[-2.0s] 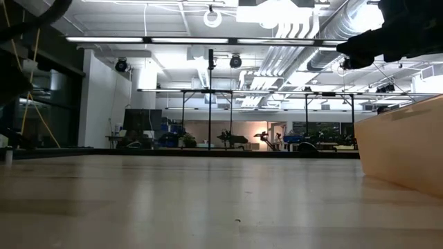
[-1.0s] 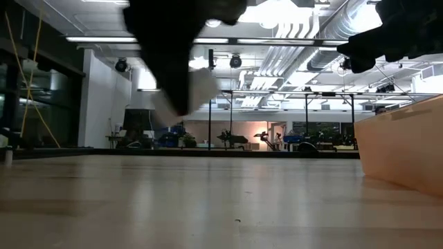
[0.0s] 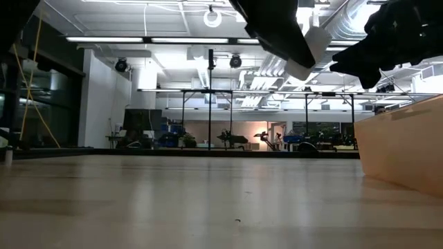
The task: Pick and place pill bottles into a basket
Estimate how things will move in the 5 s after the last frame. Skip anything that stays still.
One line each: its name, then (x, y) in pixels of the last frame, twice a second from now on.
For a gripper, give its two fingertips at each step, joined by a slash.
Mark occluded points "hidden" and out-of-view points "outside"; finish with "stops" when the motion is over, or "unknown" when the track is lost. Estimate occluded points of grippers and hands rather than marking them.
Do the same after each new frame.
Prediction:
white pill bottle: (308, 53) (318, 34) (328, 20) (338, 14) (348, 13) (354, 15) (352, 21) (351, 28) (357, 35) (391, 45) (410, 33)
robot's left gripper: (309, 69)/(311, 65) (317, 55)/(323, 50) (331, 24)/(340, 15) (338, 10)/outside (349, 19)/(362, 10) (360, 25)/(373, 17) (356, 34)/(369, 26) (352, 38)/(368, 28) (315, 33)/(330, 24) (277, 31)/(290, 21) (273, 35)/(286, 26)
robot's right gripper: (332, 60)/(329, 68) (336, 37)/(330, 45) (362, 14)/(345, 25) outside/(339, 18) outside/(338, 15) (354, 1)/(334, 19) (345, 11)/(330, 25) (340, 13)/(332, 21) (343, 10)/(334, 20) (386, 24)/(366, 37) (392, 8)/(371, 27)

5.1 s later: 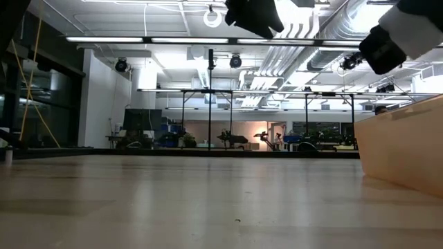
robot's left gripper: (270, 38)/(283, 30) (261, 47)/(272, 39) (257, 47)/(270, 42) (267, 17)/(280, 8) (232, 28)/(242, 18) (159, 36)/(156, 23) (126, 52)/(120, 40) (119, 66)/(113, 57) (116, 63)/(114, 61) (117, 64)/(116, 63) (117, 64)/(116, 64)
robot's right gripper: (397, 8)/(375, 28) outside outside (399, 20)/(370, 37) outside/(320, 3) (307, 19)/(299, 26) (301, 26)/(295, 32) (298, 24)/(294, 31) (293, 21)/(291, 28) (285, 50)/(285, 50) (325, 56)/(325, 56)

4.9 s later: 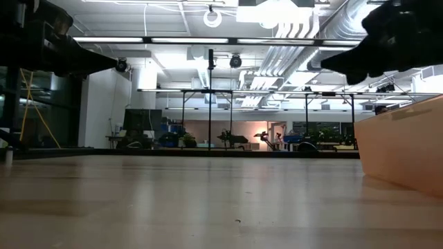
robot's left gripper: (117, 64)/(116, 64) (117, 65)/(117, 64) (116, 63)/(115, 62) (110, 60)/(107, 58) stops
robot's right gripper: (318, 64)/(318, 64) (343, 52)/(343, 52) (345, 62)/(345, 62) stops

